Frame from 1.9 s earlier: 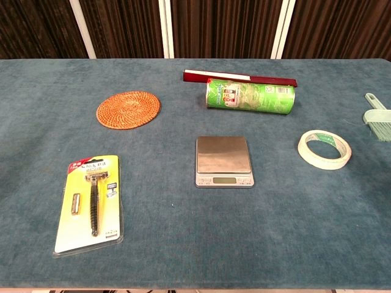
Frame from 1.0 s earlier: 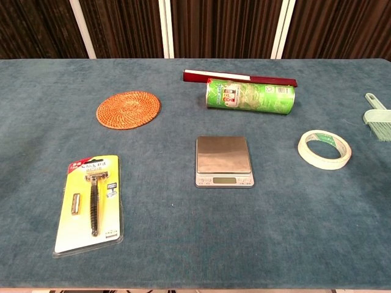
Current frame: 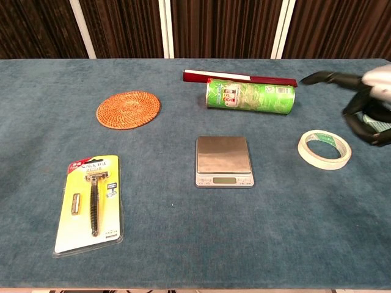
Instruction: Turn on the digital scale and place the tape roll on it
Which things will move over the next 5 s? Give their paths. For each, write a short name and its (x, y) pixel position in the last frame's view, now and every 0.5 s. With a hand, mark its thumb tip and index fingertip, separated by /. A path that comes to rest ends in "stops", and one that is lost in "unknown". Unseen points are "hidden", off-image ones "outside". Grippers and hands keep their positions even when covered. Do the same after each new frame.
five-fingered robot hand: (346, 115)/(301, 82) (289, 159)/(243, 133) (269, 199)/(221, 179) (256, 196)/(211, 176) (243, 195)/(200, 176) (239, 195)/(197, 178) (239, 197)/(198, 179) stops

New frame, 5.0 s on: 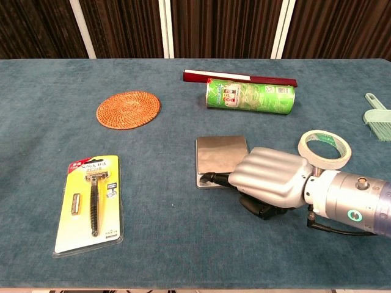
white tape roll: (324, 150) (324, 150) (324, 150) (324, 150) (324, 150) (324, 150) (325, 150) (327, 146) (288, 126) (238, 134) (221, 145)
five-fingered robot hand: (241, 198)/(200, 181) (239, 195)/(202, 181) (246, 171)/(207, 129) (281, 158)/(246, 111) (304, 159)/(269, 116) (320, 165)/(284, 124) (327, 169)/(292, 129) (331, 167)/(295, 125) (292, 147)/(261, 114) (244, 154)/(214, 121) (227, 165)/(194, 131)

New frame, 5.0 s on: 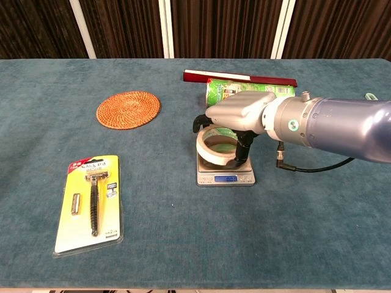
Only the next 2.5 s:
five-fingered robot hand: (227, 165)/(194, 131) (224, 169)/(187, 126) (236, 164)/(193, 116) (320, 132)/(275, 63) outside outside

